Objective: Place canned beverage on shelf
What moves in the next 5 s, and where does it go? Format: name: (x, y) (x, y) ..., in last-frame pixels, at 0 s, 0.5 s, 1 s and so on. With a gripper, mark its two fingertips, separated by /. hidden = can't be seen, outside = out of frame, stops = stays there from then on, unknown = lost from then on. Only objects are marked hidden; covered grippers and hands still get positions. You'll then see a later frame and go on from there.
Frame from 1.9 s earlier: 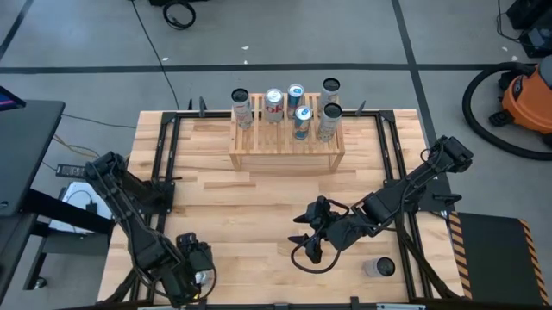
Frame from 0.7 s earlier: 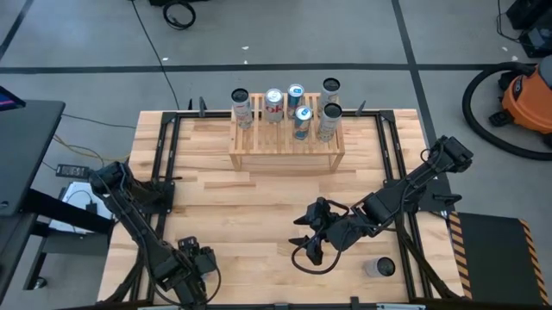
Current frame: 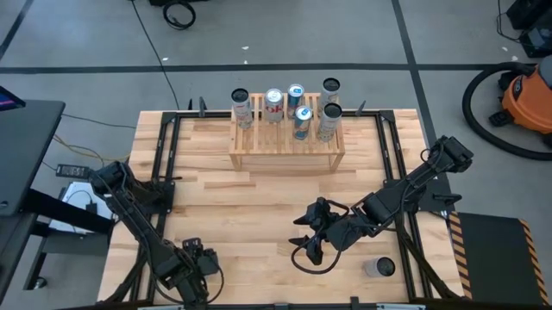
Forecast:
robot's left gripper: (203, 259)/(205, 285) (204, 261)/(206, 283) (205, 262)/(204, 283) (214, 245)/(211, 266) (235, 201)/(232, 222) (244, 163)/(241, 182) (246, 138)/(243, 157) (244, 127)/(242, 145) (242, 126)/(241, 145) stops
robot's right gripper: (289, 240)/(294, 223) (289, 240)/(294, 223) (289, 240)/(294, 223) (289, 240)/(294, 223) (289, 239)/(293, 221) (282, 220)/(287, 202) stops

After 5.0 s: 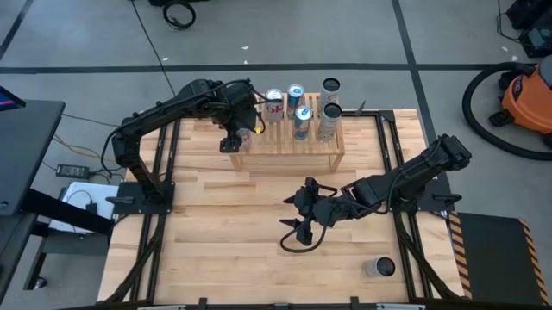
robot's left gripper: (243, 121)/(241, 142) (244, 114)/(243, 135) (242, 102)/(247, 125) (240, 111)/(243, 135) (240, 113)/(242, 137) (240, 113)/(242, 137) (232, 110)/(235, 135) (217, 106)/(220, 131) stops
robot's right gripper: (280, 220)/(284, 202) (280, 220)/(284, 202) (273, 212)/(277, 193) (260, 179)/(266, 161) (257, 175)/(263, 152) (253, 188)/(257, 162) (231, 193)/(239, 168) (226, 183)/(234, 159) (236, 163)/(251, 143) (229, 172)/(240, 150) (226, 187)/(232, 160)

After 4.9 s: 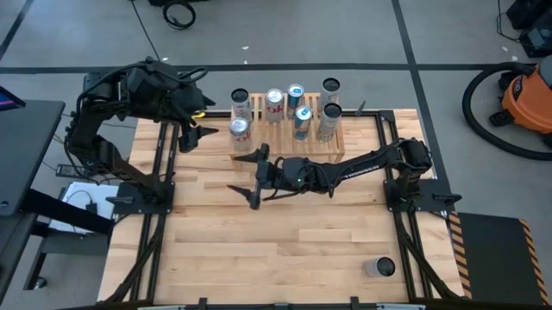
silver and red soda can: (241, 135) (241, 135) (241, 135) (241, 134) (241, 134) (241, 134) (242, 135) (250, 137) (261, 138) (273, 139) (275, 137)
robot's right gripper: (227, 184)/(233, 158) (226, 172)/(237, 148) (231, 151)/(248, 133) (235, 141)/(254, 127) (232, 136)/(250, 121) (234, 137)/(250, 123) (236, 137)/(248, 126) (242, 141)/(256, 131) (253, 140)/(267, 130) (266, 141)/(281, 133) (269, 139)/(284, 130)

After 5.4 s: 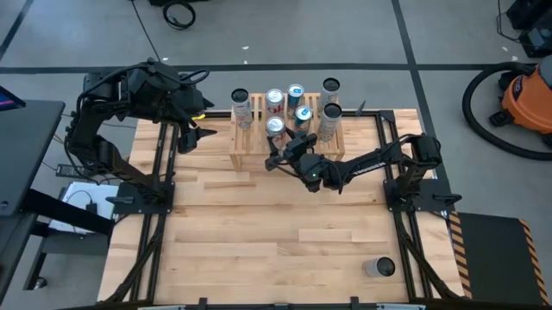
robot's right gripper: (269, 136)/(285, 128) (269, 136)/(285, 128) (264, 140)/(280, 130) (265, 140)/(282, 128) (267, 138)/(286, 127) (266, 144)/(286, 130) (263, 162)/(281, 145) (265, 157)/(277, 146) (268, 147)/(275, 142) (269, 141)/(276, 135) (273, 157)/(280, 151)

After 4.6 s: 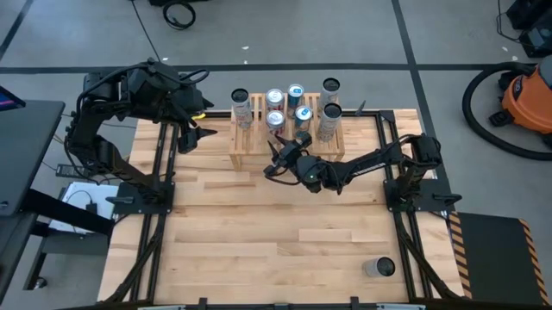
robot's left gripper: (214, 107)/(217, 132) (213, 107)/(217, 132) (234, 125)/(233, 149) (259, 158)/(257, 180) (274, 184)/(270, 208) (279, 190)/(274, 215) (279, 190)/(275, 215) (280, 189)/(276, 215) (280, 183)/(279, 207) (282, 181)/(281, 206) (285, 179)/(286, 203)
robot's right gripper: (269, 141)/(275, 135) (278, 161)/(285, 155) (304, 177)/(311, 171) (326, 186)/(333, 179) (349, 199)/(354, 190) (366, 218)/(367, 209) (374, 225)/(373, 216) (373, 225)/(373, 216) (369, 226)/(371, 209) (372, 231)/(373, 205) (400, 244)/(393, 214)

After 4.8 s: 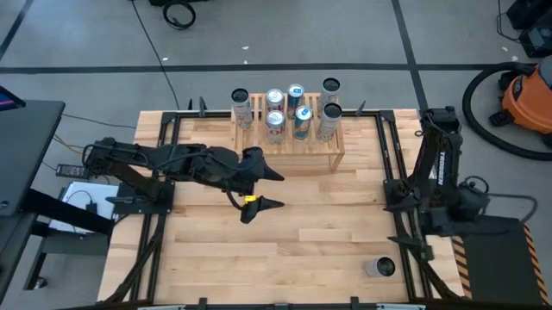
robot's left gripper: (284, 179)/(284, 204) (286, 177)/(287, 202) (286, 176)/(287, 201) (286, 177)/(286, 201) (285, 177)/(286, 202) (285, 177)/(286, 202) (285, 177)/(286, 201) (285, 177)/(286, 201) (286, 169)/(288, 192) stops
robot's right gripper: (387, 238)/(383, 210) (425, 261)/(408, 229) (440, 293)/(414, 260) (426, 302)/(397, 275) (402, 283)/(373, 265) (416, 273)/(386, 257) (402, 277)/(377, 260) (400, 271)/(379, 254) (397, 273)/(377, 255) (392, 275)/(375, 257) (391, 279)/(373, 261)

